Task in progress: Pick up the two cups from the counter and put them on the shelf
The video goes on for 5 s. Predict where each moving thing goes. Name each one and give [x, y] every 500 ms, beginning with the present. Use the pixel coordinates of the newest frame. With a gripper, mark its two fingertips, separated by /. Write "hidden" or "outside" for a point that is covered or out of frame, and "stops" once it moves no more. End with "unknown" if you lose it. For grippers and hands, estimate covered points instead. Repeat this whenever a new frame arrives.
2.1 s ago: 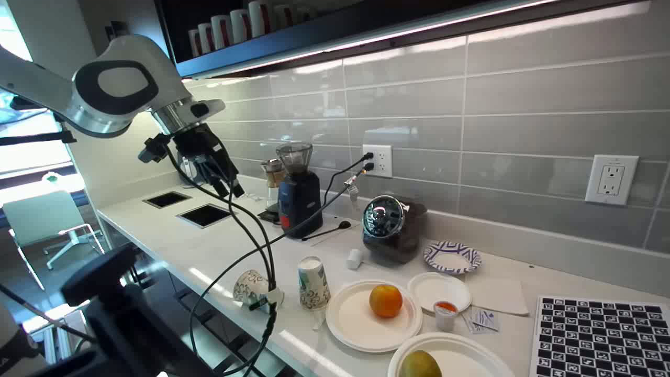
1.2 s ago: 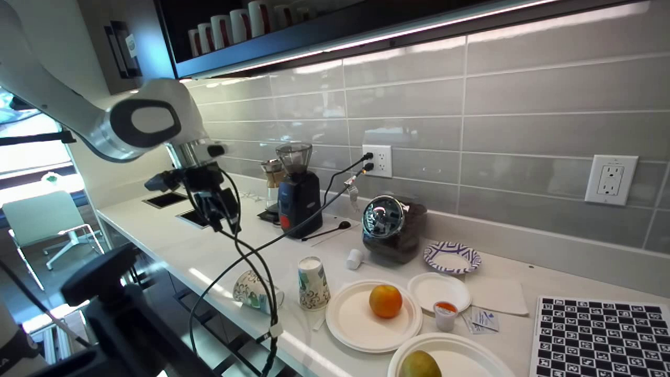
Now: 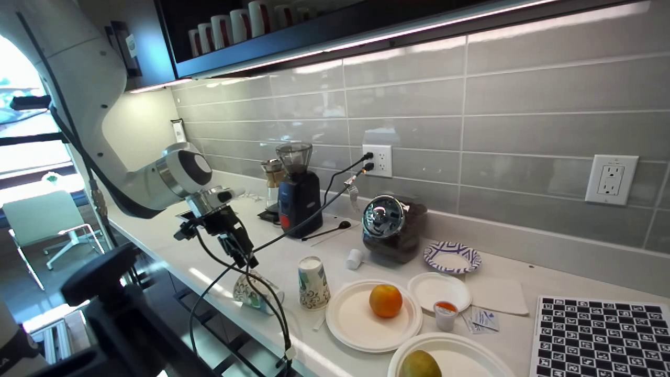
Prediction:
patterned paper cup: [258, 292] [258, 292] [260, 290] [260, 283] [255, 261] [248, 226] [242, 157] [241, 124] [247, 95] [245, 49] [247, 15]
gripper: [255, 265]/[244, 265] [260, 274]/[251, 274] [265, 276]/[261, 275] [267, 274]/[267, 274] [260, 261]/[259, 261] [250, 223]/[250, 223] [240, 151]/[240, 151] [241, 111]/[241, 111] [246, 97]/[246, 97] [243, 33]/[243, 33] outside

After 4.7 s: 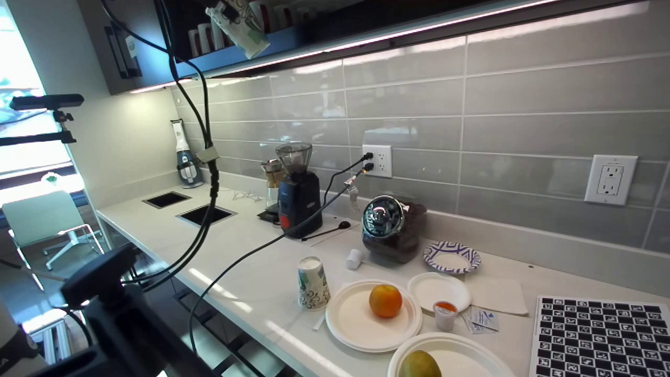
patterned paper cup: [240, 26] [253, 6] [275, 1] [278, 4] [281, 6] stops
gripper: [237, 16]/[237, 15] outside outside outside outside outside outside outside outside outside [223, 30]/[232, 28]

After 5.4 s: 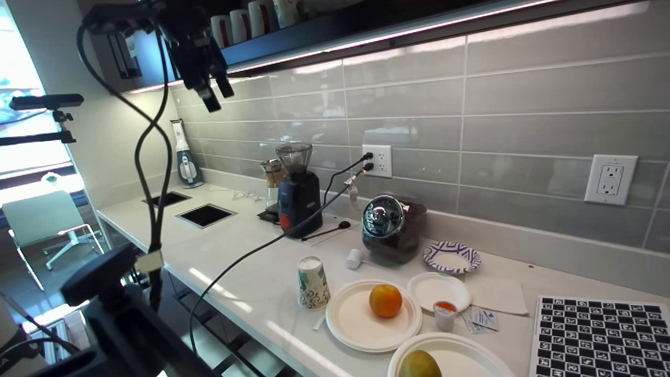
gripper: [217, 111]/[231, 98] [208, 190]/[233, 163] [210, 202]/[237, 175] [243, 235]/[278, 208] [289, 261]/[322, 241] [304, 275]/[333, 257] [302, 282]/[328, 265] [298, 284]/[323, 268] [300, 283]/[323, 267] [301, 281]/[323, 265] [303, 278]/[320, 266]

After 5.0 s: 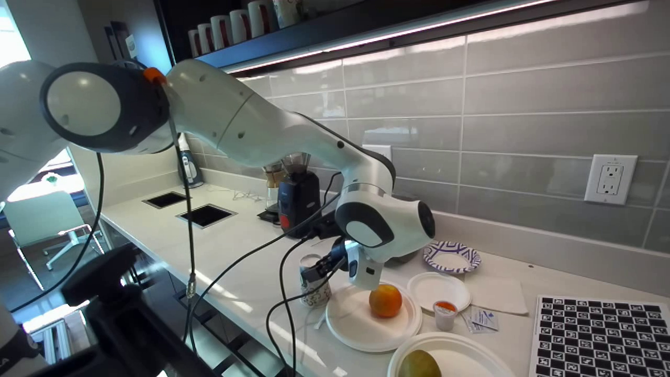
patterned paper cup: [315, 281] [319, 272] [321, 249] [313, 227] [309, 212] [311, 151] [322, 85] [330, 50] [333, 32] [336, 14] [341, 2]
orange fruit: [385, 301] [386, 301] [396, 299] [395, 305] [400, 308] stops
gripper: [303, 278]/[320, 266] [307, 270]/[321, 259] [309, 247]/[323, 235] [294, 224]/[308, 212] [287, 210]/[302, 196] [287, 154]/[301, 137] [300, 96]/[307, 78] [319, 55]/[320, 36] [331, 33]/[330, 14] [325, 28]/[321, 14] [321, 12]/[314, 1]

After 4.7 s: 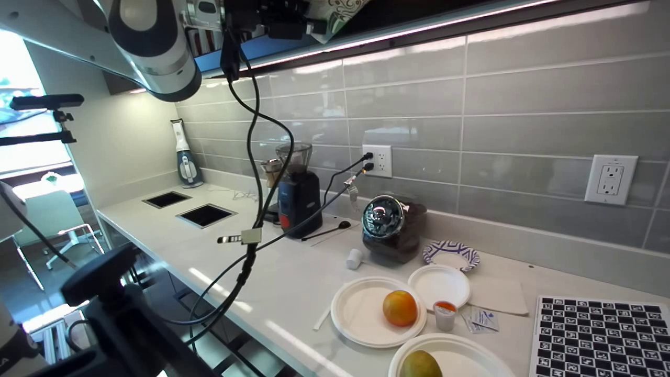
patterned paper cup: [337, 10] [341, 0] hidden hidden hidden hidden [320, 0] [322, 0] hidden hidden hidden
gripper: [325, 28]/[321, 13] [316, 1]/outside outside outside outside outside outside outside outside outside/[327, 4] outside/[331, 2]

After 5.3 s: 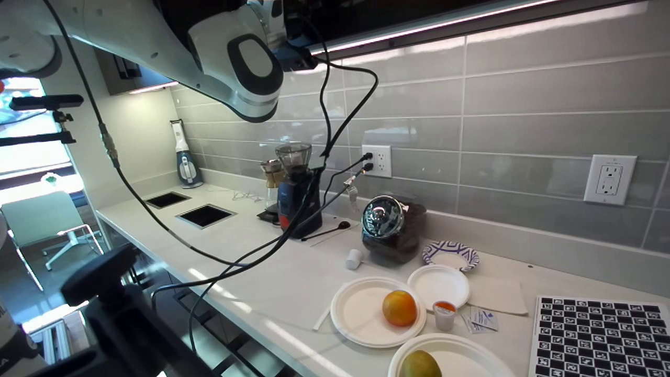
gripper: outside/[332, 2] outside/[329, 4] outside/[326, 5] outside/[324, 1] outside outside outside outside outside outside outside

